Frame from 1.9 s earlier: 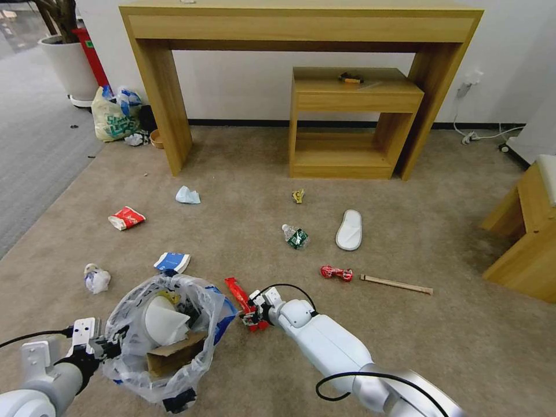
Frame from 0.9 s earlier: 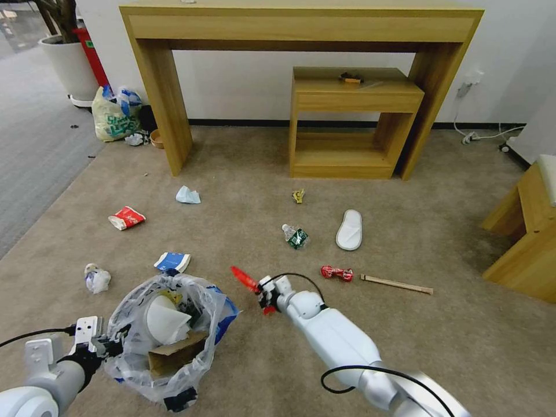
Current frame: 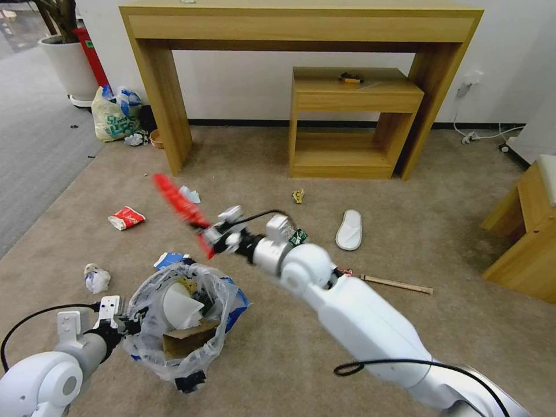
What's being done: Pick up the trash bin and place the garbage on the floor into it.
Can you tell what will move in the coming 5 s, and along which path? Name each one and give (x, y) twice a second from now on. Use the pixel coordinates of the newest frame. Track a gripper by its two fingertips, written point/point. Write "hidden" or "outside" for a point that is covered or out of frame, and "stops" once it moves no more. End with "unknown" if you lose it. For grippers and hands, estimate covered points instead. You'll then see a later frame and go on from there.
trash bin with plastic liner: (183, 325) (177, 324) (176, 324) (176, 325) (178, 328) (180, 332) (182, 335) (184, 338) (187, 340) (191, 341) (191, 345)
long red wrapper: (185, 215) (150, 282) (169, 306) (184, 326) (186, 329) (187, 331) (189, 334) (191, 337) (194, 339) (196, 341) (197, 344)
wooden stick: (396, 284) (396, 284) (396, 284) (396, 284) (395, 284) (394, 285) (384, 285) (361, 284) (345, 284) (331, 285) (331, 286)
crushed red can: (336, 273) (336, 273) (336, 273) (336, 273) hidden hidden hidden (297, 275) (285, 275) (270, 275) (270, 275)
white slipper: (349, 230) (349, 230) (349, 230) (349, 230) (348, 231) (348, 231) (339, 231) (319, 230) (305, 231) (293, 231) (293, 232)
robot's left gripper: (147, 310)/(147, 310) (145, 310)/(145, 310) (145, 309)/(145, 309) (143, 311)/(143, 311) (142, 316)/(143, 316) (143, 318)/(143, 318) (144, 322)/(144, 322) (146, 325)/(146, 325) (147, 328)/(148, 328) (151, 329)/(151, 329) (152, 332)/(152, 332)
robot's right gripper: (185, 227)/(185, 227) (161, 288)/(161, 289) (173, 297)/(166, 306) (194, 269)/(169, 292) (264, 232)/(234, 244) (296, 236)/(267, 245) (300, 238)/(271, 245) (304, 240)/(275, 248) (308, 243)/(279, 250) (337, 250)/(307, 257) (374, 269)/(343, 273)

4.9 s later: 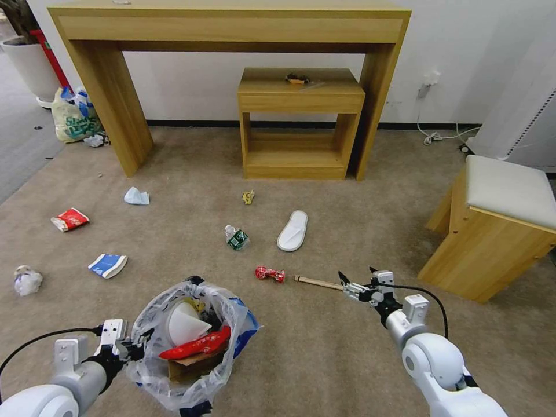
trash bin with plastic liner: (191, 345) (192, 346) (195, 345) (194, 343) (191, 345) (192, 342) (193, 341) (191, 340) (192, 336) (193, 332) (194, 328)
long red wrapper: (196, 344) (199, 346) (201, 346) (200, 344) (198, 345) (198, 342) (199, 341) (198, 339) (199, 335) (199, 331) (200, 327)
wooden stick: (331, 286) (331, 288) (332, 306) (336, 325) (336, 325) (336, 325) (335, 324) (334, 321) (332, 300) (330, 278) (314, 259)
crushed red can: (270, 275) (270, 277) (268, 294) (268, 311) stops
white slipper: (293, 231) (293, 234) (293, 245) (294, 258) stops
robot's left gripper: (152, 332)/(152, 332) (154, 332)/(154, 332) (155, 332)/(156, 332) (154, 330)/(155, 330) (152, 331)/(152, 331) (152, 330)/(152, 330) (154, 328)/(154, 328) (153, 326)/(153, 326) (153, 325)/(153, 325) (153, 320)/(154, 320) (158, 309)/(158, 309)
robot's right gripper: (370, 268)/(339, 272) (379, 272)/(347, 275) (381, 274)/(348, 277) (379, 277)/(348, 283) (362, 288)/(341, 306) (345, 313)/(329, 332) (334, 316)/(325, 326) (328, 318)/(323, 323) (325, 323)/(324, 323) (329, 302)/(329, 302) (311, 237)/(310, 237)

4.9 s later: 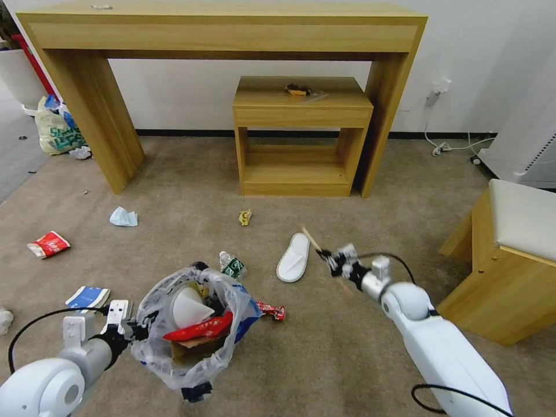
trash bin with plastic liner: (194, 329) (196, 323) (199, 316) (191, 310) (182, 307) (173, 304) (171, 303) (173, 304) (175, 306) stops
long red wrapper: (200, 328) (202, 323) (204, 317) (200, 311) (190, 307) (180, 304) (177, 302) (179, 303) (181, 305) stops
wooden stick: (328, 261) (261, 255) (194, 248) (177, 278) (178, 300) (166, 297) (162, 295) (164, 297) (166, 298) stops
robot's left gripper: (156, 314)/(157, 314) (166, 296)/(167, 296) (169, 296)/(169, 296) (166, 290)/(166, 290) (156, 286)/(156, 286) (142, 286)/(142, 286) (138, 283)/(138, 283) (141, 285)/(141, 285) (143, 287)/(143, 287) stops
robot's right gripper: (318, 251)/(318, 251) (251, 200)/(251, 200) (183, 235)/(183, 235) (164, 264)/(164, 264) (174, 261)/(160, 276) (248, 222)/(223, 239) (279, 285)/(263, 304) (288, 303)/(275, 324) (285, 304)/(273, 322) (283, 305)/(273, 320) (277, 312)/(275, 315)

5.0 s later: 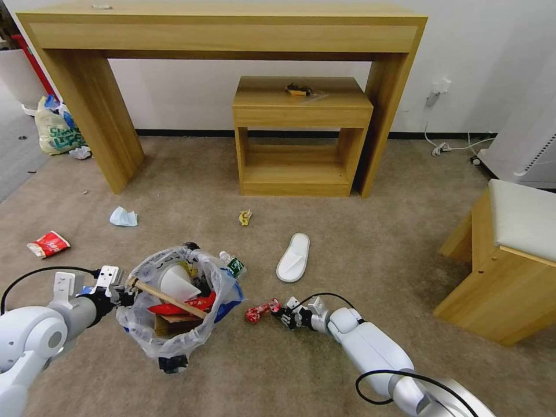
crushed red can: (262, 310) (262, 310) (262, 309) (259, 312) (259, 314) (260, 315) (260, 315) (260, 316) (260, 318) (260, 307) (252, 252)
robot's right gripper: (277, 312)/(275, 315) (276, 312)/(276, 313) (282, 301)/(281, 301) (276, 290)/(271, 303) (294, 281)/(284, 305) (280, 287)/(273, 313) (269, 289)/(263, 315) (266, 302)/(261, 329) (265, 311)/(262, 325) (262, 309)/(260, 314) (262, 258)/(259, 262)

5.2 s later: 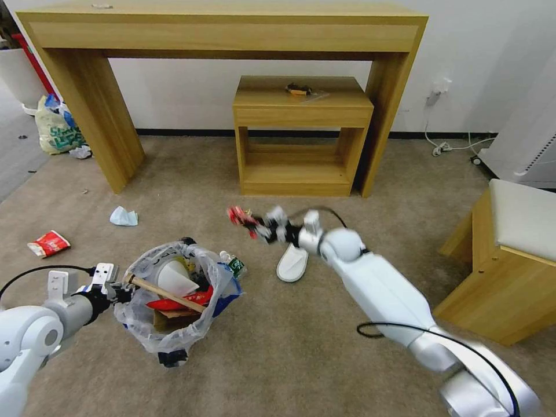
crushed red can: (246, 221) (183, 260) (166, 295) (172, 309) (173, 313) (174, 314) (177, 314) (179, 315) (180, 315) (182, 314) (185, 314)
robot's right gripper: (247, 217)/(244, 222) (179, 236)/(176, 243) (168, 281)/(164, 293) (181, 255)/(167, 286) (261, 219)/(236, 237) (308, 249)/(284, 256) (319, 263)/(295, 263) (310, 258)/(286, 258) (309, 258)/(286, 257) (309, 257)/(285, 257) (323, 252)/(298, 253)

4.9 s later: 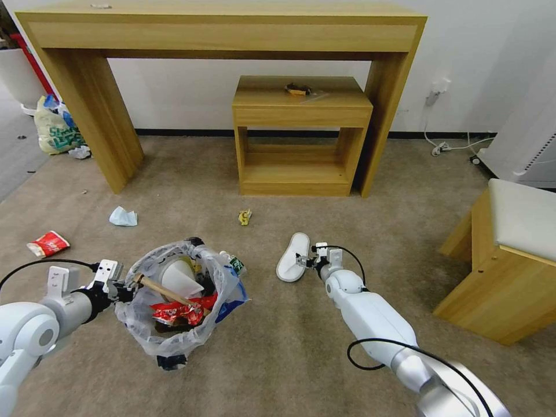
white slipper: (294, 258) (294, 258) (294, 259) (295, 268) (296, 268) (297, 268) (297, 268) (307, 242) (286, 191) (211, 175) (149, 214)
robot's right gripper: (322, 252)/(298, 253) (322, 248)/(297, 249) (324, 249)/(299, 249) (316, 265)/(291, 264) (309, 274)/(286, 272) (302, 273)/(292, 272) (299, 273)/(299, 273) (309, 256)/(309, 256) (292, 201)/(292, 201) (222, 191)/(222, 191) (162, 250)/(162, 251)

